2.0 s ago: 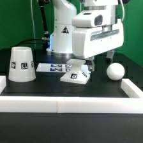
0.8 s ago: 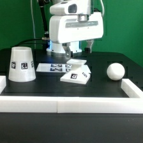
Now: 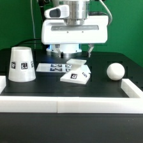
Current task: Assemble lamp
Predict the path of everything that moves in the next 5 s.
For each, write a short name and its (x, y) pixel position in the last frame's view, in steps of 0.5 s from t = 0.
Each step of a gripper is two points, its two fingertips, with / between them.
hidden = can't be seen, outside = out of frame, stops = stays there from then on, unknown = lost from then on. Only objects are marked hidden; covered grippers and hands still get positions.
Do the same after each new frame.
white lamp base: (76, 73) (76, 73) (76, 73) (76, 73) (76, 73) (81, 77) (97, 84) (107, 88) (113, 90) (118, 91) (118, 91)
gripper: (63, 58)/(85, 57) (65, 59)/(87, 59) (67, 62)/(88, 63) (68, 64)/(86, 65) (69, 64)/(85, 65) (73, 69)/(90, 68) (86, 76)/(105, 75) (107, 82)/(127, 79) (112, 86)/(133, 83) (112, 84)/(134, 82) (107, 70)/(134, 67)

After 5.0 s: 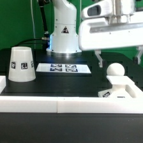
white lamp bulb: (116, 71) (116, 71) (116, 71) (116, 71) (116, 71) (116, 71) (116, 71) (116, 71) (116, 71) (116, 71) (110, 61)
gripper: (107, 70)/(134, 67) (99, 46)/(124, 44) (98, 54)/(120, 53) (97, 56)/(119, 55) (102, 58)/(124, 58) (101, 58)/(123, 58) (104, 62)/(125, 64) (106, 66)/(127, 68) (107, 71)/(127, 73) (108, 72)/(125, 73) (103, 66)/(120, 66)

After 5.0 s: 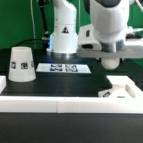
white lamp base: (118, 91) (118, 91) (118, 91) (118, 91) (118, 91) (118, 91) (118, 91) (118, 91) (118, 91) (116, 90) (115, 90)
white lamp bulb: (110, 61) (109, 53) (107, 56) (108, 51) (109, 53) (115, 50) (121, 46) (122, 49) (123, 52) (121, 57) (119, 59)
gripper: (103, 66)/(120, 66) (100, 54)/(119, 53) (98, 57)/(117, 55) (97, 52)/(118, 50) (100, 50)/(121, 49) (104, 47)/(125, 47) (110, 42)/(132, 41) (110, 43)/(132, 42) (112, 48)/(134, 47) (113, 53)/(134, 52) (110, 54)/(130, 54)

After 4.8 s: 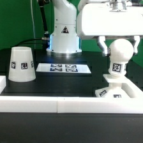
white lamp base: (115, 90) (115, 90) (115, 90) (115, 90) (115, 90) (115, 90) (115, 90) (116, 89) (117, 89) stops
white lamp bulb: (120, 59) (118, 59) (117, 59) (117, 59) (117, 59) (117, 59) (117, 59) (118, 59) (118, 59) (118, 58) (120, 59)
gripper: (110, 55)/(131, 54) (109, 54)/(129, 54) (107, 54)/(131, 54) (105, 48)/(129, 48) (105, 51)/(129, 50) (106, 54)/(130, 51) (107, 55)/(129, 53) (107, 55)/(129, 53) (106, 54)/(130, 53) (107, 54)/(129, 53) (113, 54)/(128, 56)

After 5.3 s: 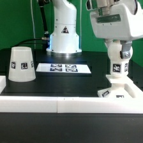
gripper: (114, 55)/(125, 57) (113, 54)/(132, 56) (109, 56)/(135, 55) (110, 56)/(139, 52) (111, 57)/(135, 53) (114, 57)/(132, 54) (117, 58)/(124, 55) (120, 58)/(118, 56) (118, 58)/(118, 56) (114, 58)/(124, 56) (110, 58)/(127, 57)

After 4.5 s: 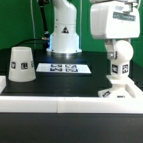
white lamp bulb: (120, 61) (119, 61) (118, 61) (118, 61) (120, 61) (121, 62) (122, 62) stops
gripper: (114, 58)/(124, 56) (110, 58)/(127, 57) (106, 58)/(129, 57) (107, 58)/(131, 58) (111, 58)/(132, 59) (116, 58)/(132, 61) (118, 58)/(131, 62) (114, 57)/(138, 59) (112, 57)/(140, 57) (111, 60)/(139, 57) (112, 60)/(135, 57)

